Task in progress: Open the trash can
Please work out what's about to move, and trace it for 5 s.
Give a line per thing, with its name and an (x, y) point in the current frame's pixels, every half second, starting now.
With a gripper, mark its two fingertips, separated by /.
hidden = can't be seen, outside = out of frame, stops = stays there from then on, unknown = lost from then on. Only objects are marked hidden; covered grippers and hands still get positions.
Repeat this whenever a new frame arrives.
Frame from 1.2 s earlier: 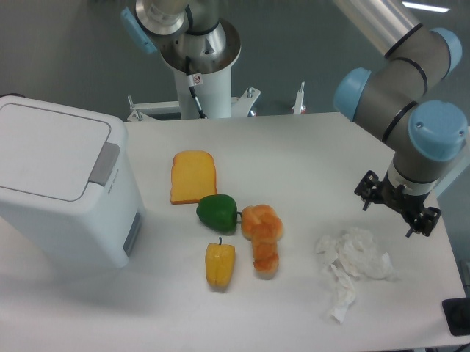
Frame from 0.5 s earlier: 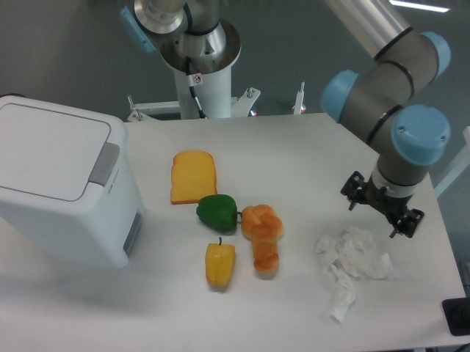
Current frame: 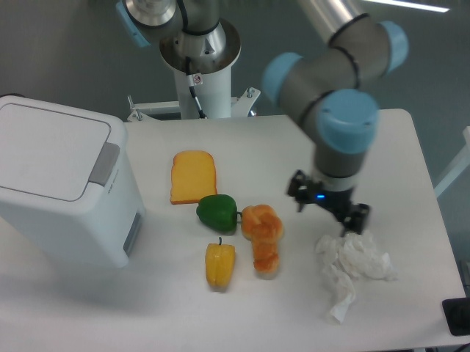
white trash can lid: (48, 150) (48, 150) (48, 150) (48, 150) (48, 150) (48, 150) (48, 150) (24, 132) (4, 117) stops
black two-finger gripper: (299, 211)/(343, 235) (217, 205)/(265, 223) (157, 186)/(214, 203) (129, 179)/(188, 194) (110, 175)/(169, 190) (108, 173)/(167, 188) (108, 173)/(166, 187) (115, 173)/(174, 187) (138, 180)/(198, 193) (224, 201)/(279, 216) (292, 205)/(338, 227)

